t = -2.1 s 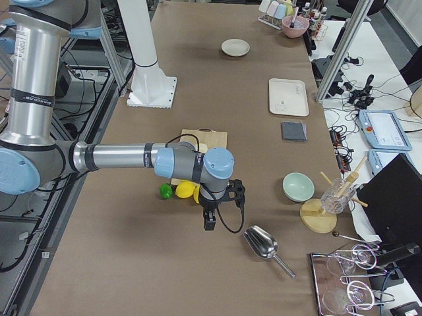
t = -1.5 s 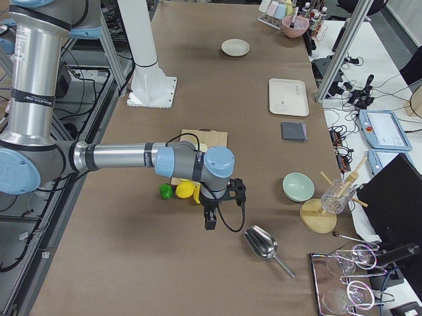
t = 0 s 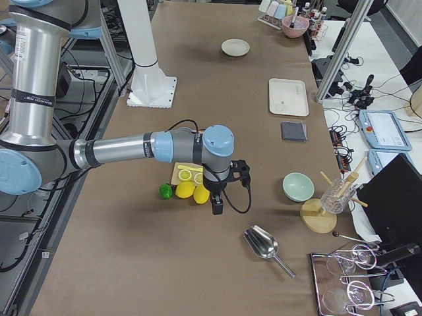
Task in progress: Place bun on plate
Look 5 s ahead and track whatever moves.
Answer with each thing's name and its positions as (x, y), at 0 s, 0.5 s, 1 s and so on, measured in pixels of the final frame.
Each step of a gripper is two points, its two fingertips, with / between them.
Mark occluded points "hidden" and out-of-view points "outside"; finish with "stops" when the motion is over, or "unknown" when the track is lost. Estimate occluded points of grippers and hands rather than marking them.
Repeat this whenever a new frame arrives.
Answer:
round cream plate: (235, 47) (235, 47) (235, 47) (235, 47) (235, 47) (235, 47) (235, 47) (235, 47) (237, 48) (238, 49) (244, 56)
robot's left gripper: outside outside outside outside (243, 10)/(242, 15) (237, 29)/(237, 32) (235, 37)/(234, 40) (235, 39)/(234, 41) (236, 41)/(236, 43) (237, 42)/(237, 42) (243, 46)/(243, 46)
robot's right gripper: (212, 189)/(216, 211) (226, 180)/(234, 201) (229, 183)/(237, 205) (233, 176)/(239, 198) (234, 169)/(238, 190) (234, 167)/(239, 187) stops

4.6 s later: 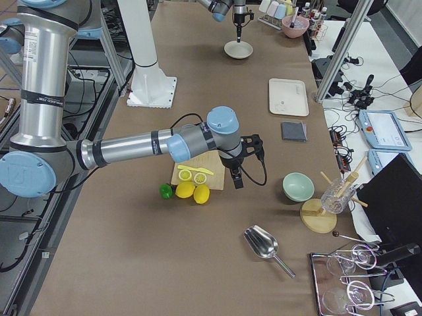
round cream plate: (239, 49) (245, 58) (239, 76) (232, 84) (226, 88) (220, 91) stops
robot's left gripper: (239, 43)/(239, 43) (243, 50)/(243, 50) (236, 71)/(236, 71) (225, 83)/(225, 84) (221, 83)/(221, 83) (218, 82)/(218, 83) (219, 76)/(220, 79) (234, 53)/(235, 57) (252, 20)/(251, 27) outside/(252, 6) outside/(251, 6)
robot's right gripper: (235, 166)/(239, 186) (234, 166)/(239, 186) (234, 166)/(239, 186) (234, 167)/(239, 187) (234, 166)/(238, 186) (233, 164)/(236, 184) (230, 159)/(231, 178) (226, 146)/(226, 163) (220, 133)/(218, 147) (211, 132)/(210, 146) (204, 139)/(203, 153)

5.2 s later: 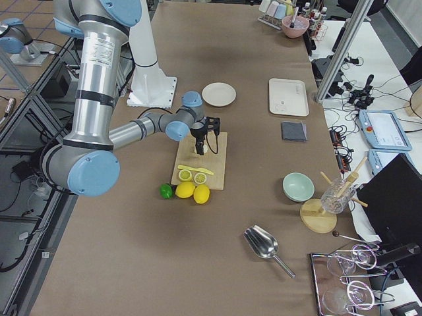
small pale bun: (201, 148) (201, 148) (203, 142) (208, 124) (213, 106) (216, 95) (218, 87) stops
robot's left gripper: outside/(251, 6) outside/(250, 6) outside/(250, 6) outside/(249, 5) outside outside outside outside outside outside outside
robot's right gripper: (203, 142)/(202, 156) (202, 147)/(201, 157) (201, 148)/(201, 151) (207, 132)/(207, 134) (212, 109)/(212, 110) (217, 91)/(217, 93) (218, 90)/(218, 93) (219, 84)/(217, 93) (219, 82)/(217, 92) (232, 85)/(231, 95) (254, 103)/(257, 116)

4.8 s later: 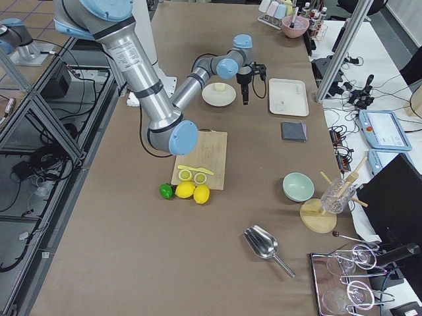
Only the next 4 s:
robot's right gripper: (244, 93)/(245, 104) (263, 119)/(268, 133) (245, 167)/(253, 188) (216, 194)/(219, 217) (211, 199)/(213, 222) (209, 203)/(212, 227) stops

